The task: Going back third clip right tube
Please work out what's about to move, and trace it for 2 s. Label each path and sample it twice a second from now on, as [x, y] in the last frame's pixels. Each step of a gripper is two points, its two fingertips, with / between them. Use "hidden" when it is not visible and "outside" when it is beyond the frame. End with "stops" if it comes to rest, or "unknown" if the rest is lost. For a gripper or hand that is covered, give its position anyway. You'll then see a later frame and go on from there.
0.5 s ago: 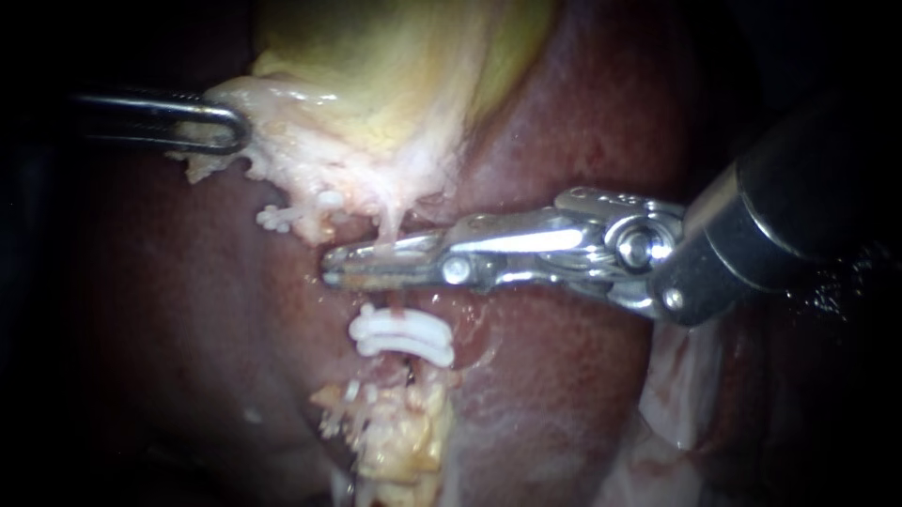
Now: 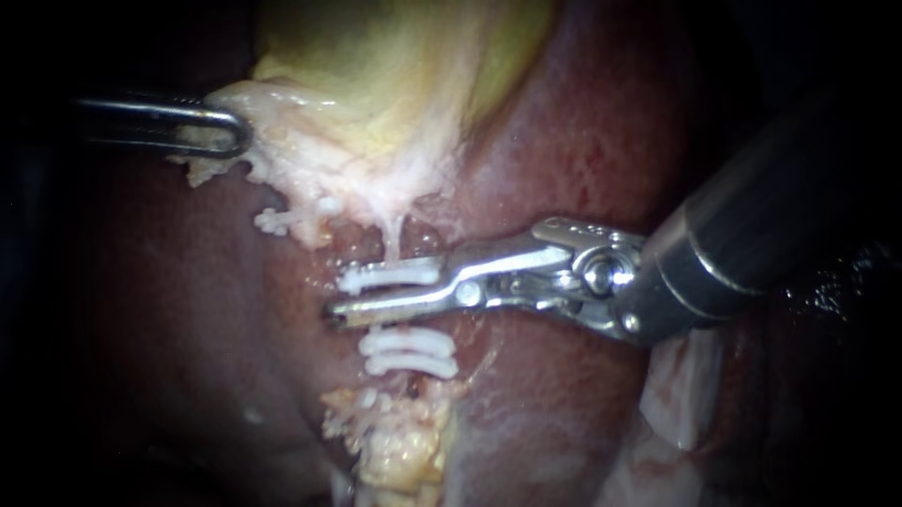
white surgical clip: [390, 277] [399, 244] [399, 244] [403, 245] [425, 246]
white surgical clip: [407, 341] [411, 314] [411, 311] [416, 311] [431, 313]
white surgical clip: [410, 363] [414, 335] [414, 335] [418, 335] [433, 337]
thin tissue tube: [400, 310] [403, 293] [403, 293] [410, 293] [426, 295]
left gripper: [251, 131]/[247, 145] [249, 128]/[245, 142] [248, 127]/[244, 141] [254, 131]/[250, 145] [279, 141]/[274, 155]
right gripper: [342, 279]/[328, 313] [366, 248]/[361, 290] [448, 245]/[443, 315] [502, 243]/[498, 323] [530, 242]/[528, 328]

